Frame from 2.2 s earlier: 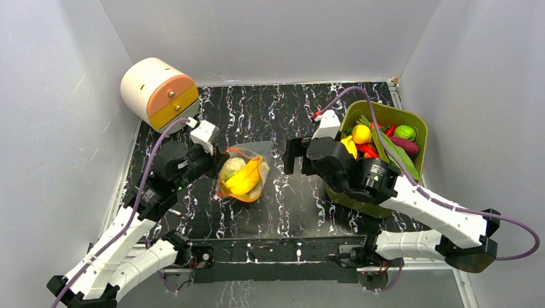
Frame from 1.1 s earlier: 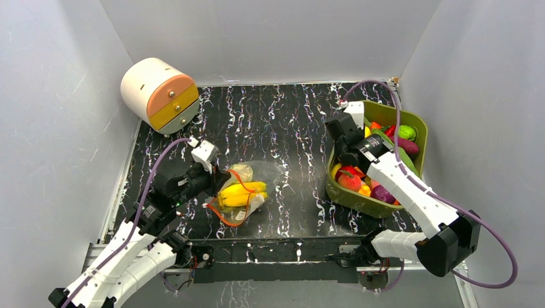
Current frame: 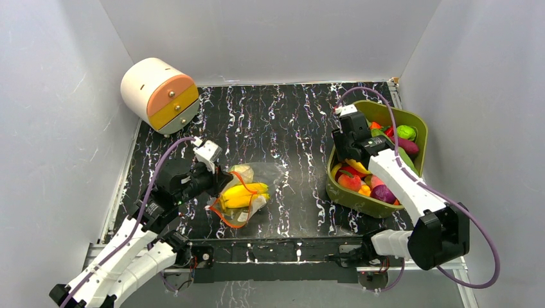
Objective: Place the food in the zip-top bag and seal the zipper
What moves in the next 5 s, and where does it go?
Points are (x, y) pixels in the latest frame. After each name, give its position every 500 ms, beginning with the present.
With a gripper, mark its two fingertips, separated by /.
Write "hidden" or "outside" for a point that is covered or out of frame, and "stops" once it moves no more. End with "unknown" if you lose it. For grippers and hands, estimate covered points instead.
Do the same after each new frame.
single yellow banana: (353, 162) (354, 162) (353, 162) (353, 162) (352, 163) (351, 162) (346, 159) (322, 161) (299, 166) (280, 203) (268, 208)
robot's right gripper: (344, 151)/(354, 148) (344, 152)/(354, 149) (343, 153)/(354, 149) (341, 154)/(354, 150) (342, 155)/(350, 152) (341, 151)/(348, 149) (340, 144)/(347, 143) (318, 148)/(324, 145) (277, 180)/(283, 176) (272, 216)/(274, 210) (254, 220)/(256, 216)

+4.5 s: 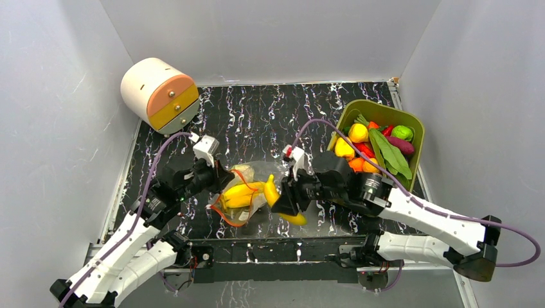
single yellow banana: (280, 203) (269, 207) (258, 212) (253, 207) (252, 197) (253, 188) (255, 183) (256, 184) (255, 184) (253, 185) (252, 187)
pale green cabbage: (243, 174) (241, 174) (240, 174) (240, 174) (241, 175) hidden (233, 192) stops
robot's right gripper: (272, 208)/(275, 203) (261, 216)/(262, 211) (246, 215)/(248, 212) (243, 202)/(248, 202) (245, 185)/(250, 187) (248, 173)/(253, 177) (249, 168)/(255, 173) (250, 170)/(255, 174) (250, 173)/(254, 176) (243, 170)/(250, 174) (242, 169)/(254, 174)

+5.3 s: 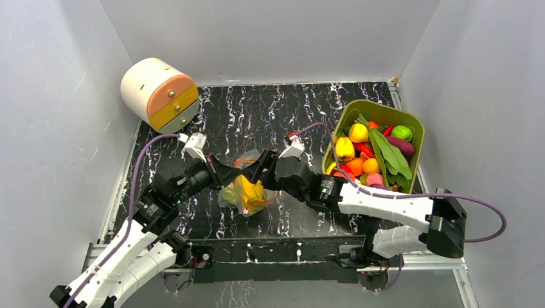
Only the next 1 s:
clear zip-top bag with orange zipper: (247, 185) (247, 188) (244, 197)
single yellow banana: (251, 187) (245, 187) (241, 195)
robot's left gripper: (241, 171)/(241, 171) (234, 170)/(234, 170) (231, 177)/(231, 177)
robot's right gripper: (243, 172)/(255, 175) (252, 174)/(264, 170) (277, 154)/(290, 150)

